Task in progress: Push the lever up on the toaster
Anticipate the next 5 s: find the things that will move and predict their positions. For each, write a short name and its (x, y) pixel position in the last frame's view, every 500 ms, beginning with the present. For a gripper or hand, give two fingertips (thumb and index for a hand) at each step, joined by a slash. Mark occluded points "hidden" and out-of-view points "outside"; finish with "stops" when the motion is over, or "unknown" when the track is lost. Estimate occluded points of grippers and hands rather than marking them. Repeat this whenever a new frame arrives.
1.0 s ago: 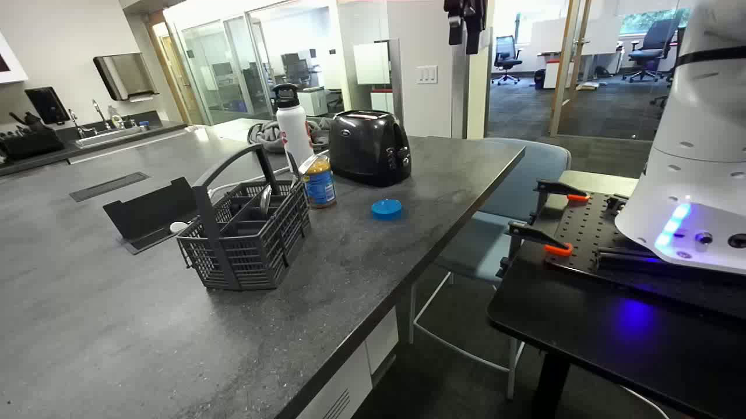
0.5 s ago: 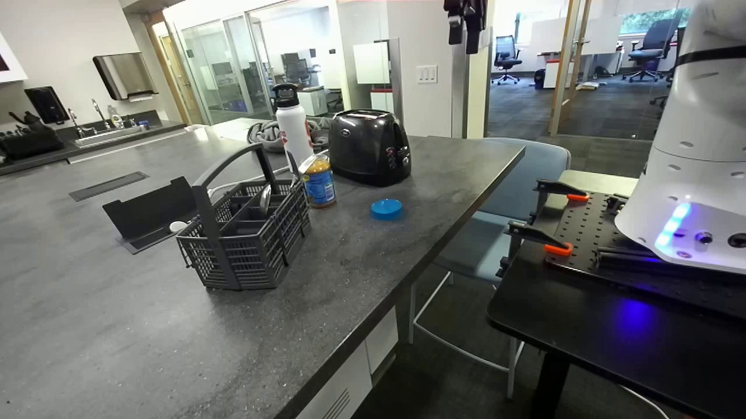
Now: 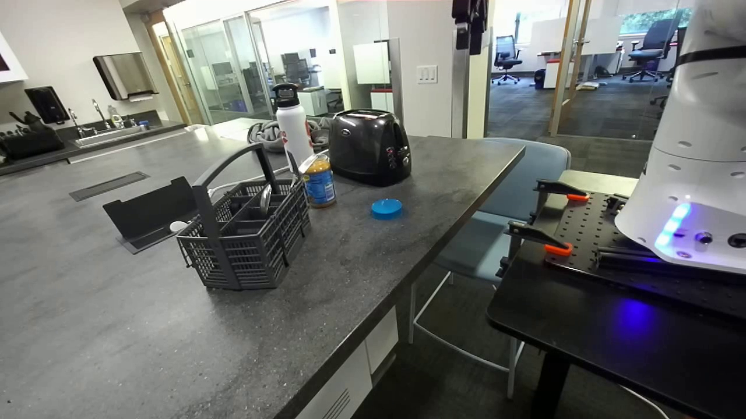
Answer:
gripper: (472, 55)/(462, 50) (463, 71)/(457, 74) (450, 107)/(447, 112) (438, 130)/(438, 130) (436, 132)/(436, 132) (431, 141)/(431, 141) (426, 150)/(426, 150) (422, 154)/(421, 154) (415, 156)/(415, 156) stops

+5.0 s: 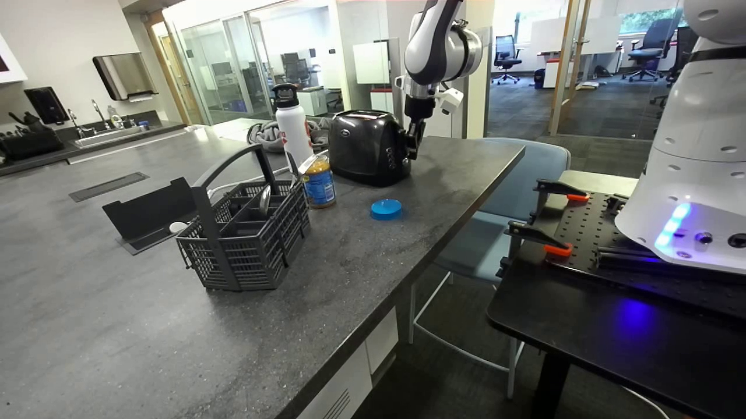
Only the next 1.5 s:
black toaster lever: (407, 150) (402, 132) stops
human hand on the right: outside outside (54, 115)/(63, 121) (141, 107)/(147, 110)
gripper: (413, 158)/(413, 158) (415, 154)/(415, 154) (420, 134)/(420, 134) (421, 105)/(421, 106)

